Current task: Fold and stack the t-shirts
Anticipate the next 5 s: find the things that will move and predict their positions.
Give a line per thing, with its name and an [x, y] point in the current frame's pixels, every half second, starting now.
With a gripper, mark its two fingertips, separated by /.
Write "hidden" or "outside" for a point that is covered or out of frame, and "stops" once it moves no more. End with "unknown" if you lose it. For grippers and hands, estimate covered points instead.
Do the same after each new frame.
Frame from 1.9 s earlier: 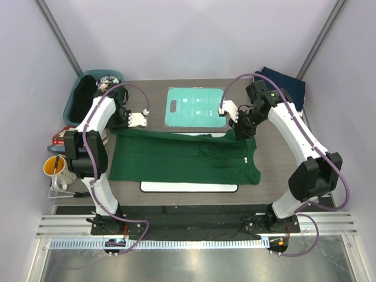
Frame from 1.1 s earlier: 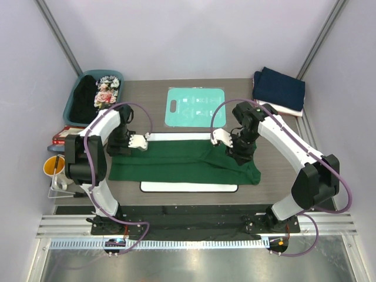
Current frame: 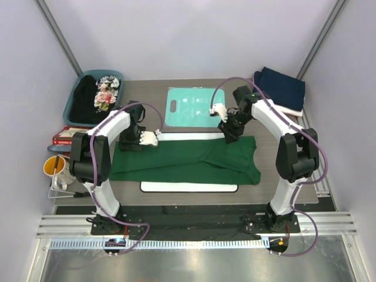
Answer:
robot's left gripper: [125, 140]/[123, 152] [126, 140]/[124, 152] [127, 138]/[126, 149] [127, 136]/[126, 147] [128, 135]/[127, 146] [129, 134]/[128, 145] [130, 132]/[129, 142] [129, 133]/[128, 144] [129, 134]/[127, 145] [128, 131]/[127, 142] [128, 131]/[127, 141]
robot's right gripper: [228, 143]/[229, 138] [223, 142]/[224, 136] [213, 149]/[214, 143] [211, 150]/[211, 144] [210, 152]/[210, 152] [211, 153]/[211, 153] [208, 171]/[208, 171] [213, 185]/[211, 177] [214, 142]/[214, 141] [215, 143]/[215, 143] [218, 151]/[218, 151]

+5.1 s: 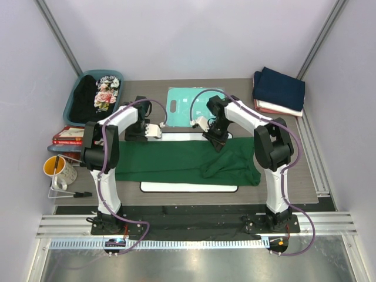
green t-shirt: [185, 162] [185, 162] [185, 162] [185, 162] [185, 162] [185, 162] [185, 162] [185, 162] [186, 159] [190, 140] [191, 135]
robot's right gripper: [218, 152]/[218, 152] [220, 161]/[221, 161] [226, 169]/[226, 169] [226, 168]/[226, 168] [216, 158]/[216, 157] [224, 171]/[224, 170] [233, 183]/[234, 182] [227, 151]/[227, 151] [240, 149]/[240, 148] [232, 106]/[232, 106] [218, 93]/[218, 93]

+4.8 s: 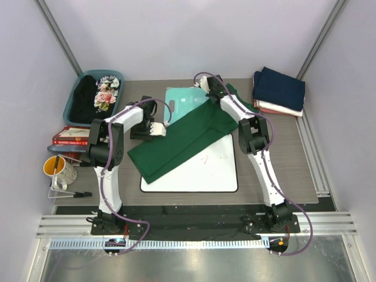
green t-shirt: [191, 135] [191, 135] [190, 135] [191, 132] [197, 133] [205, 133] stops
teal folding board: [193, 107] [193, 107] [193, 107] [192, 105] [184, 103] [180, 105] stops
robot's left gripper: [133, 129]/[132, 139] [133, 129]/[133, 139] [140, 148]/[140, 148] [151, 160]/[151, 160] [168, 169]/[168, 169] [202, 176]/[202, 176] [195, 134]/[191, 154] [178, 153]/[172, 172] [189, 168]/[179, 185] [194, 171]/[184, 185] [187, 182]/[187, 182]
robot's right gripper: [224, 95]/[224, 95] [215, 90]/[215, 90] [223, 101]/[223, 101] [224, 101]/[224, 101] [212, 92]/[212, 92] [206, 90]/[207, 89] [224, 85]/[238, 73] [242, 149]/[244, 129] [232, 189]/[226, 173] [220, 187]/[215, 175] [219, 182]/[219, 182]

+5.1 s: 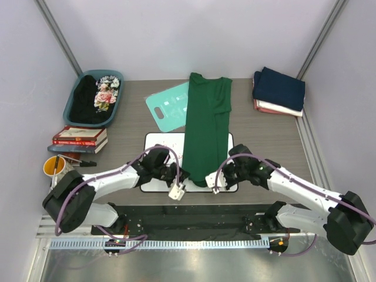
green t-shirt: [207, 130] [207, 131] [207, 141] stops
robot's left gripper: [188, 176]/[188, 176] [187, 162]/[187, 162] [181, 173]/[181, 173] [185, 159]/[185, 159] [188, 145]/[188, 145] [188, 119]/[188, 135] [188, 115]/[188, 126] [187, 140]/[186, 145] [182, 161]/[175, 174] [190, 161]/[184, 172] [187, 166]/[187, 166]
robot's right gripper: [218, 177]/[218, 177] [217, 173]/[217, 173] [221, 181]/[221, 181] [220, 169]/[220, 169] [223, 151]/[223, 150] [229, 139]/[230, 128] [229, 133]/[233, 123] [227, 142]/[231, 133] [230, 176]/[227, 161] [229, 181]/[224, 166] [220, 178]/[217, 166]

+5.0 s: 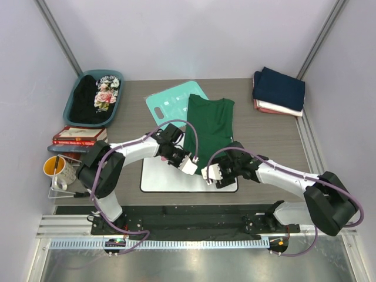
green t-shirt: [207, 138] [203, 138] [193, 147] [192, 145] [192, 141] [192, 139] [192, 138] [192, 138] [192, 138] [191, 138] [187, 140]
robot's left gripper: [187, 165]/[187, 167] [185, 167]/[185, 167] [177, 170]/[177, 170] [174, 155]/[174, 155] [172, 138]/[172, 138] [169, 124]/[171, 132] [165, 99]/[172, 117] [188, 125]/[188, 140] [189, 122]/[190, 137] [188, 122]/[190, 137] [184, 125]/[188, 140]
robot's right gripper: [221, 179]/[217, 165] [218, 168]/[218, 168] [216, 166]/[216, 166] [212, 146]/[212, 145] [208, 132]/[208, 132] [215, 124]/[216, 113] [219, 125]/[229, 113] [209, 138]/[216, 138] [214, 133]/[221, 134] [208, 140]/[216, 141] [196, 144]/[203, 145]

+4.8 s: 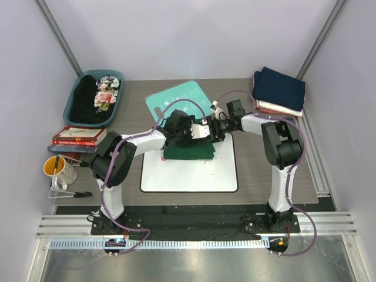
green t-shirt: [189, 139] [184, 140] [212, 120] [241, 99] [247, 88] [255, 77] [271, 80] [283, 84] [286, 86] stops
robot's left gripper: [185, 124]/[188, 139] [181, 128]/[185, 142] [176, 124]/[180, 132] [173, 121]/[177, 131] [174, 125]/[178, 134] [176, 126]/[179, 136] [177, 127]/[180, 136] [176, 125]/[181, 141] [177, 125]/[181, 141] [177, 126]/[181, 142] [179, 120]/[184, 139]
robot's right gripper: [199, 143]/[206, 144] [197, 145]/[197, 145] [206, 114]/[207, 114] [248, 95]/[248, 94] [253, 85]/[253, 84] [265, 69]/[266, 69] [292, 68]/[292, 67] [293, 93]/[311, 82] [286, 77]/[302, 66] [273, 90]/[284, 78] [268, 92]/[282, 79]

